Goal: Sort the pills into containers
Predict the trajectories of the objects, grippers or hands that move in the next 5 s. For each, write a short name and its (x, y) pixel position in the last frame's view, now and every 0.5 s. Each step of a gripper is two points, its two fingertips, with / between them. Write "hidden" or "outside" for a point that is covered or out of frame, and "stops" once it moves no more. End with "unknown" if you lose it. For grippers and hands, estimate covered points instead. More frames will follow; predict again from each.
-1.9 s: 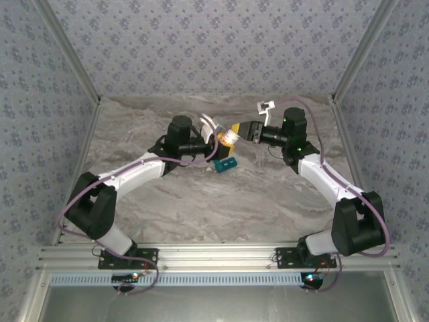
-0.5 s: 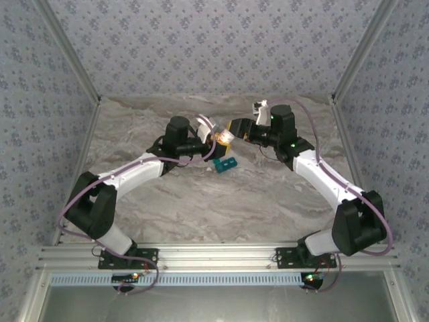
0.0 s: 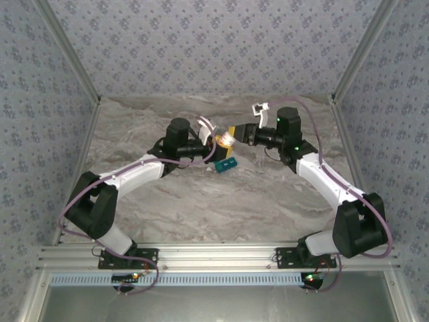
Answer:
white pill bottle with orange label: (226, 140) (227, 139) (224, 135) (224, 138) (223, 139) (224, 138) (223, 138) (219, 140) (215, 141) (210, 146) (205, 150)
robot's left gripper: (226, 143)/(231, 148) (228, 141)/(232, 147) (225, 139)/(229, 145) (224, 142)/(228, 148) (223, 142)/(228, 148) (225, 140)/(230, 146) (223, 142)/(228, 148) (217, 144)/(223, 150) (215, 143)/(221, 149) (209, 151)/(215, 155) (199, 157)/(206, 162)
robot's right gripper: (231, 130)/(235, 129) (232, 128)/(236, 127) (235, 129)/(242, 129) (234, 121)/(244, 126) (227, 127)/(233, 131) (235, 126)/(240, 127) (252, 139)/(259, 141) (271, 160)/(278, 165) (267, 156)/(280, 165) (252, 145)/(265, 152) (241, 152)/(246, 154)

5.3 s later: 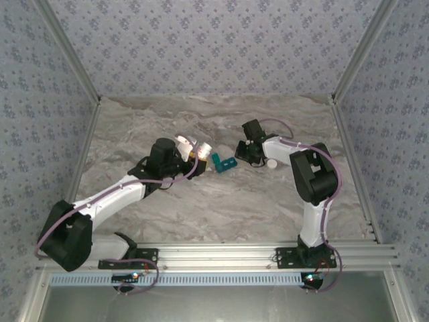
white pill bottle with orange label: (202, 153) (201, 157) (200, 160) (199, 166) (199, 172) stops
teal pill organizer: (225, 164) (221, 166) (217, 168) stops
robot's left gripper: (199, 157)/(206, 162) (199, 158)/(206, 162) (198, 161)/(205, 166) (196, 172)/(203, 176) (196, 179)/(203, 182) (199, 176)/(206, 180) (199, 177)/(206, 180) (198, 177)/(205, 180) stops
robot's right gripper: (238, 156)/(243, 158) (235, 161)/(238, 162) (230, 167)/(233, 168) (231, 156)/(243, 159) (224, 164)/(237, 165) stops

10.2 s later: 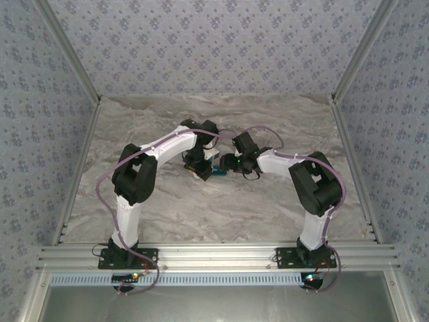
white pill bottle with orange label: (202, 170) (202, 168) (202, 168) (202, 170) (201, 170) (201, 170) (202, 164) (202, 156) (203, 145) (207, 125) (209, 121)
robot's left gripper: (195, 175)/(203, 180) (196, 172)/(203, 177) (196, 172)/(203, 177) (194, 174)/(202, 179) (194, 172)/(201, 177) (194, 174)/(201, 179) (194, 174)/(201, 179) (195, 175)/(202, 179) (198, 149)/(206, 154) (207, 125)/(215, 132) (208, 120)/(217, 128)
robot's right gripper: (223, 166)/(236, 168) (223, 166)/(235, 168) (223, 166)/(236, 168) (223, 166)/(236, 168) (223, 166)/(236, 168) (223, 166)/(236, 168) (223, 166)/(236, 168) (226, 164)/(239, 166) (243, 146)/(256, 150) (266, 153)/(280, 158) (267, 157)/(282, 161)

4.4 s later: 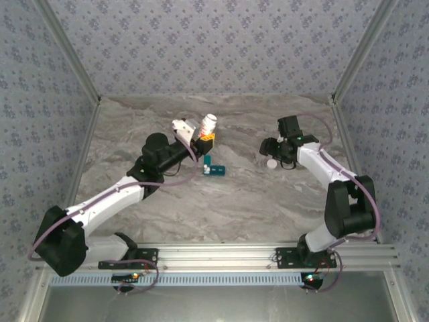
white pill bottle with orange label: (207, 126) (208, 121) (209, 121) (211, 127) (213, 132) (217, 138) (224, 136) (230, 137) (232, 138) stops
white bottle cap: (271, 164) (271, 164) (271, 164) (269, 159) (266, 153) (261, 140) (255, 126) (247, 128) (243, 130) (242, 133) (242, 136)
robot's left gripper: (205, 128)/(214, 135) (208, 120)/(217, 128) (209, 120)/(217, 129) (209, 121)/(217, 129) (210, 129)/(218, 136) (215, 140)/(221, 147) (224, 134)/(229, 141) (231, 135)/(235, 143) (232, 138)/(235, 146) (232, 139)/(235, 147) (233, 141)/(235, 149)
robot's right gripper: (264, 150)/(278, 156) (268, 157)/(282, 161) (267, 161)/(280, 164) (268, 163)/(277, 165) (268, 160)/(275, 161) (259, 135)/(265, 137) (255, 118)/(261, 121) (245, 123)/(250, 126) (240, 126)/(245, 129) (240, 131)/(245, 134) (239, 134)/(243, 137)

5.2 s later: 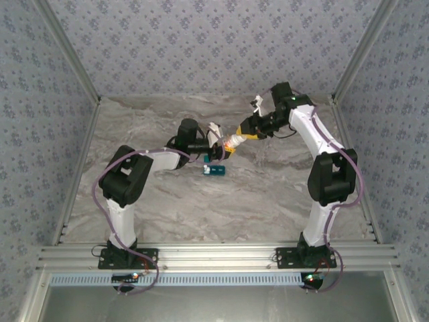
robot's right gripper: (239, 134)/(243, 137) (240, 135)/(244, 137) (236, 135)/(240, 138) (234, 133)/(240, 140) (243, 124)/(252, 135) (247, 120)/(259, 125) (236, 122)/(248, 126) (237, 124)/(247, 128) (237, 127)/(246, 130) (237, 127)/(242, 129) (237, 129)/(243, 134)

